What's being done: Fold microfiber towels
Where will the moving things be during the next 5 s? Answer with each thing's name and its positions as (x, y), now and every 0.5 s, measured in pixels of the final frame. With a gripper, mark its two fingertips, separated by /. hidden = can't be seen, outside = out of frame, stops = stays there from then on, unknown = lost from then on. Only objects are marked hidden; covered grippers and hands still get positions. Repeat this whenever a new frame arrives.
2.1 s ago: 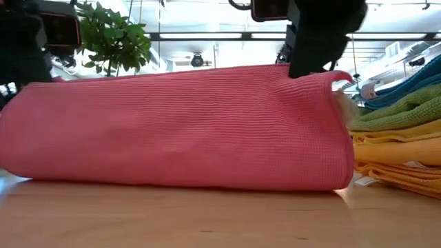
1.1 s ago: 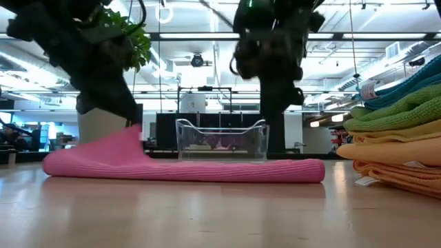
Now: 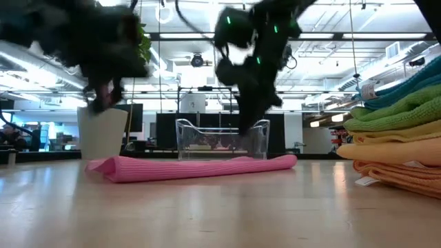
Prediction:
pink microfiber towel: (192, 169) (192, 169) (192, 169) (181, 168) (183, 168) (183, 169) (183, 170) (183, 170) (184, 170) (185, 170) (189, 170)
robot's left gripper: (146, 86)/(146, 80) (125, 152)/(125, 152) (128, 171)/(129, 171) (113, 104)/(113, 104) (105, 146)/(105, 145) (110, 169)/(109, 169) (96, 138)/(96, 136) (106, 153)/(113, 136) (114, 173)/(124, 152) (100, 180)/(109, 163) (115, 192)/(125, 179)
robot's right gripper: (245, 138)/(245, 138) (218, 152)/(219, 152) (214, 169)/(214, 169) (217, 167)/(217, 167) (212, 132)/(212, 132) (197, 163)/(197, 163) (188, 136)/(189, 137) (195, 125)/(196, 125) (204, 130)/(204, 130) (209, 133)/(209, 133) (208, 133)/(209, 133)

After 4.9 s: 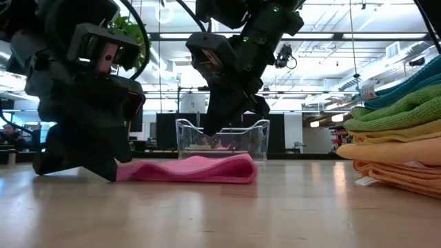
pink microfiber towel: (188, 170) (193, 169) (186, 162) (177, 167) (174, 169) (175, 169) (176, 169) (178, 168) (182, 167) (179, 169) (155, 172)
robot's left gripper: (114, 193)/(125, 177) (135, 172)/(136, 171) (128, 144)/(128, 143) (105, 161)/(105, 161) (96, 176)/(97, 175) (91, 178)/(92, 177) (88, 179)/(88, 178) (86, 180)/(87, 178) (106, 150)/(109, 145) (139, 116)/(138, 111) (135, 182)/(135, 181)
robot's right gripper: (208, 133)/(209, 133) (211, 134)/(211, 134) (224, 116)/(225, 116) (214, 114)/(214, 115) (223, 152)/(224, 153) (221, 158)/(221, 159) (190, 147)/(190, 147) (204, 160)/(204, 160) (196, 133)/(196, 134) (208, 147)/(208, 147) (205, 183)/(205, 183)

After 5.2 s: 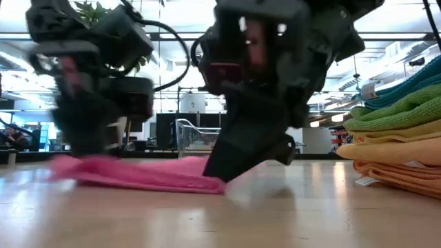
pink microfiber towel: (141, 174) (93, 184) (93, 184) (91, 184) (90, 184) (93, 185) (107, 165) (136, 149) (154, 139) (138, 132) (132, 139)
robot's left gripper: (97, 183)/(96, 182) (71, 110)/(61, 103) outside outside outside outside (1, 101)/outside (80, 115)/(80, 115) (133, 111)/(133, 111) (64, 52)/(64, 51) (62, 94)/(62, 94)
robot's right gripper: (213, 185)/(213, 185) (205, 135)/(205, 142) (179, 113)/(176, 124) (104, 163)/(117, 161) (125, 214)/(135, 193) (141, 208)/(146, 201) (192, 130)/(192, 130) (189, 132)/(189, 132) (196, 124)/(196, 124) (222, 86)/(222, 86) (208, 106)/(208, 106)

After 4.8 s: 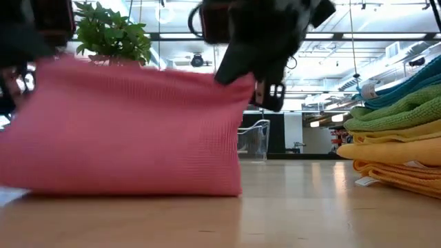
pink microfiber towel: (124, 131) (145, 152) (141, 160) (138, 162) (127, 163) (119, 163) (110, 164) (110, 164) (115, 165) (115, 165) (120, 163)
robot's left gripper: (43, 48)/(43, 48) (83, 117)/(83, 117) (75, 141)/(75, 141) (78, 140)/(78, 140) (57, 149)/(58, 147) (43, 136)/(46, 128) (66, 124)/(71, 105) (125, 150)/(131, 136) (144, 157)/(151, 144) (145, 165)/(151, 155) (163, 137)/(163, 136)
robot's right gripper: (226, 81)/(226, 81) (191, 125)/(191, 125) (177, 134)/(178, 136) (193, 109)/(199, 120) (200, 165)/(200, 165) (184, 144)/(184, 144) (176, 128)/(176, 129) (198, 149)/(198, 149) (201, 151)/(201, 151) (202, 151)/(202, 152) (211, 157)/(211, 157)

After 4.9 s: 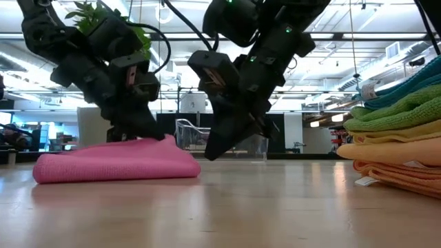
pink microfiber towel: (118, 162) (127, 165) (127, 165) (127, 165) (127, 165) (128, 164) (146, 142) (192, 90) (274, 35) (376, 18) (440, 31)
robot's left gripper: (162, 142)/(162, 141) (155, 148)/(158, 143) (120, 145)/(125, 135) (82, 128)/(89, 118) (51, 146)/(71, 129) (59, 178)/(89, 158) (82, 182)/(99, 171) (117, 148)/(118, 147) (224, 11)/(224, 9) outside outside
robot's right gripper: (209, 156)/(210, 157) (192, 142)/(193, 142) (176, 129)/(179, 132) (161, 119)/(177, 135) (159, 137)/(177, 151) (150, 151)/(169, 166) (155, 160)/(166, 167) (169, 115)/(170, 115) (272, 13)/(272, 13) outside outside

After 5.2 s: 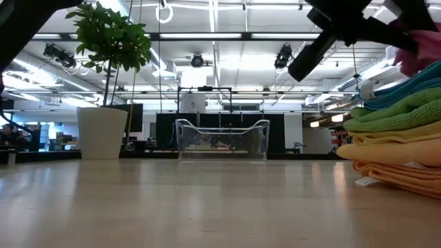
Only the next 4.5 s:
pink microfiber towel: (429, 50) (423, 63) (422, 68) (422, 68) (420, 70) (419, 72) (418, 74) stops
robot's left gripper: (439, 54)/outside (407, 79)/(432, 59) (362, 49)/(391, 19) outside (389, 105)/(390, 105) outside outside outside (417, 67)/(418, 66) (398, 80)/(400, 79)

